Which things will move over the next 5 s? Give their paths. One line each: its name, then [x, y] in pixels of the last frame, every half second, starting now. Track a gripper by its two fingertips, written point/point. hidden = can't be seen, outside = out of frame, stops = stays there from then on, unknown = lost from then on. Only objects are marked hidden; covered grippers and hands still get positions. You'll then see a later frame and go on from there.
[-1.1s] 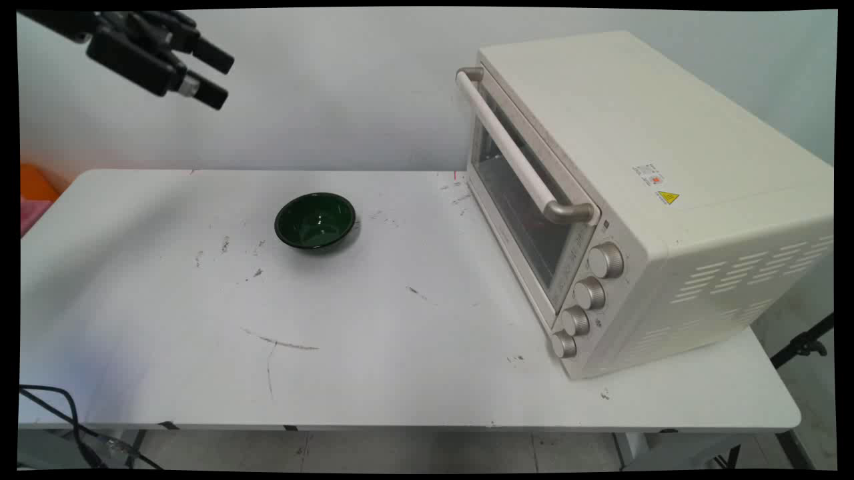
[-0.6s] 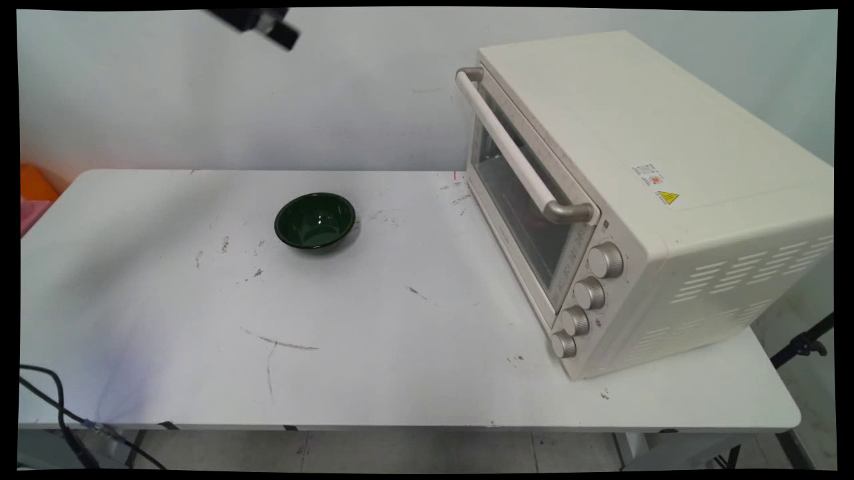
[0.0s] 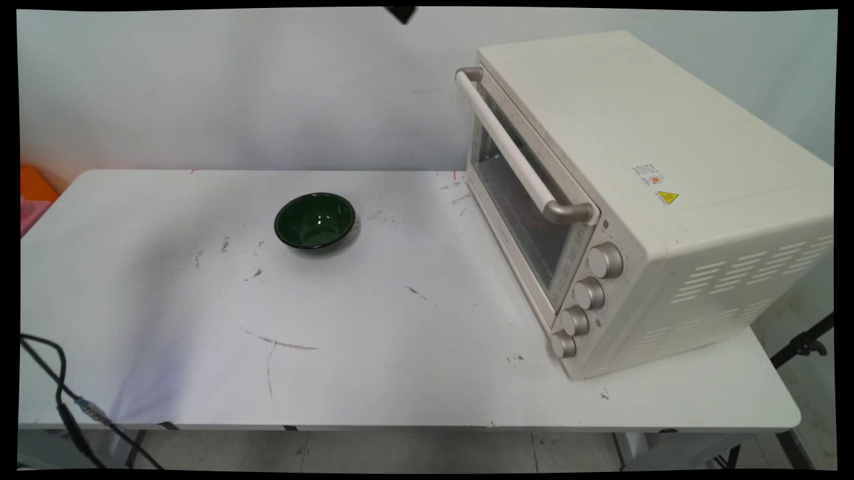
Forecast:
oven door with handle: [522, 193] [522, 193] [522, 193] [522, 193] [522, 193] [522, 193] [520, 195] [512, 199] [501, 203] [493, 206] [484, 211]
black robot gripper: [406, 19]/[400, 0] [462, 56]/[443, 35] [505, 89]/[480, 68] [514, 113]/[498, 93] [524, 133]/[510, 114] [527, 146]/[515, 131] [523, 154]/[513, 140] [507, 167]/[498, 152] [488, 173]/[482, 158] [467, 169]/[462, 157] [454, 180]/[453, 172]

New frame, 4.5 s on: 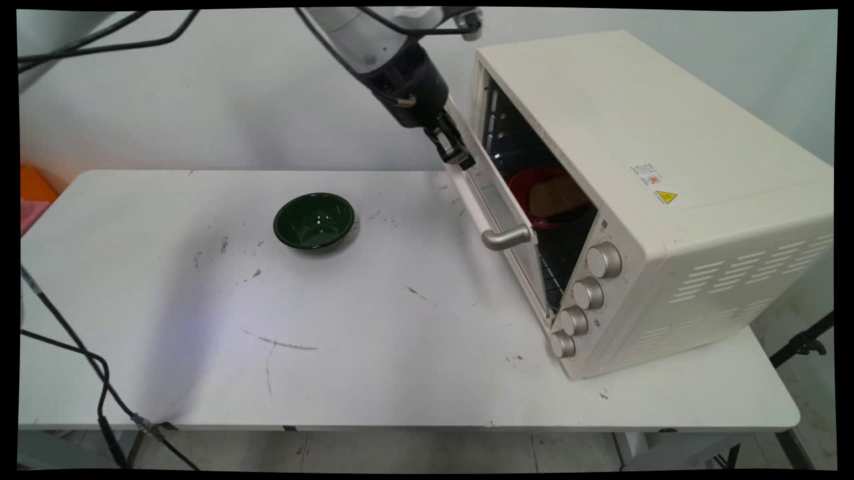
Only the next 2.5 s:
oven door with handle: [494, 205] [485, 210] [476, 215] [468, 221] [459, 229] [451, 236]
black robot gripper: [468, 168]/[463, 156] [455, 179]/[454, 171] [441, 190]/[444, 186] [428, 202]/[434, 200] [413, 220]/[420, 212] [400, 236]/[407, 224]

